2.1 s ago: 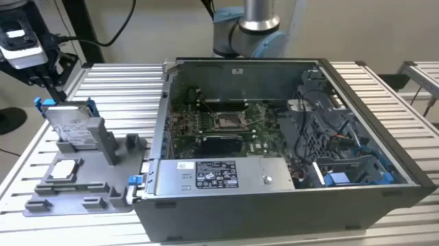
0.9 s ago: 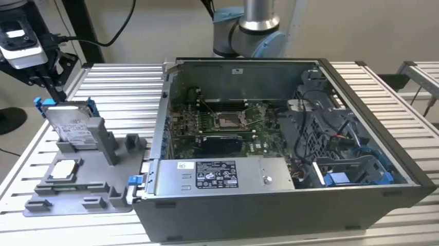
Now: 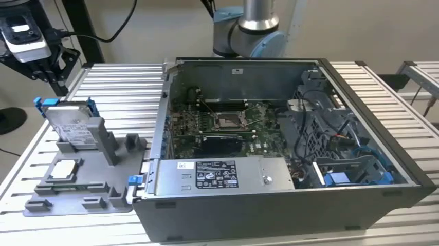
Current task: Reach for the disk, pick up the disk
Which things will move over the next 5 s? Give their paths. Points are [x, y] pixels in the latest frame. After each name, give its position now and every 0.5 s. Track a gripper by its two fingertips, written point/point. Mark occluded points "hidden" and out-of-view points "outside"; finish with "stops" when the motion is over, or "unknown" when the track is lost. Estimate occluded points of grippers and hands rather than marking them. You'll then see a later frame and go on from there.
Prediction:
gripper: [65, 94]/[65, 94] [59, 92]/[59, 92] [55, 93]/[55, 93] [50, 94]/[50, 94] [47, 95]/[47, 95] stops

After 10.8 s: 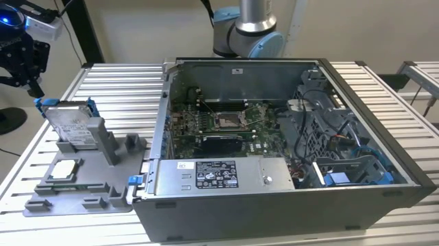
gripper: [40, 96]/[40, 96] [40, 96]/[40, 96] [40, 96]/[40, 96] [40, 96]/[40, 96] [41, 97]/[41, 97] [45, 97]/[45, 97] [48, 97]/[48, 97] [48, 97]/[48, 97] [57, 79]/[32, 107] stops

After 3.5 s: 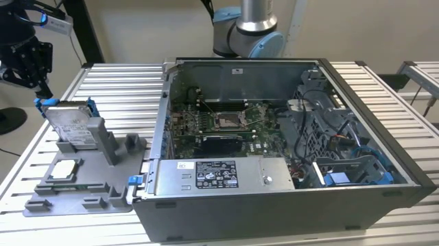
gripper: [48, 97]/[48, 97] [57, 79]/[32, 107] [57, 79]/[32, 107] [57, 79]/[32, 107] [58, 80]/[35, 107] [61, 82]/[39, 109] [62, 85]/[42, 112] [62, 88]/[42, 115] [63, 91]/[45, 118] [64, 95]/[47, 122] [66, 98]/[49, 125]

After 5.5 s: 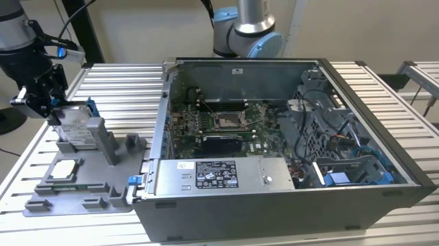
gripper: [67, 101]/[52, 128] [69, 104]/[54, 131] [71, 106]/[56, 133] [72, 108]/[57, 135] [72, 108]/[57, 135] [72, 109]/[57, 135] [67, 125]/[67, 125] stops

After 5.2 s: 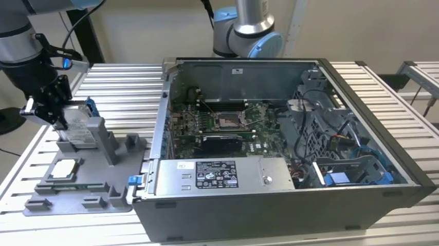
hard disk in blue caddy: [75, 123] [74, 121] [73, 119] [72, 118] [71, 116] [70, 114] [69, 111] [68, 110] [67, 108] [66, 106] [65, 105]
gripper: [67, 124]/[67, 124] [66, 123]/[66, 123] [65, 121]/[65, 121] [64, 120]/[64, 120] [63, 118]/[63, 118] [62, 115]/[62, 115] [61, 114]/[61, 114] [60, 112]/[60, 112] [58, 109]/[58, 109] [57, 107]/[57, 107] [55, 105]/[55, 105]

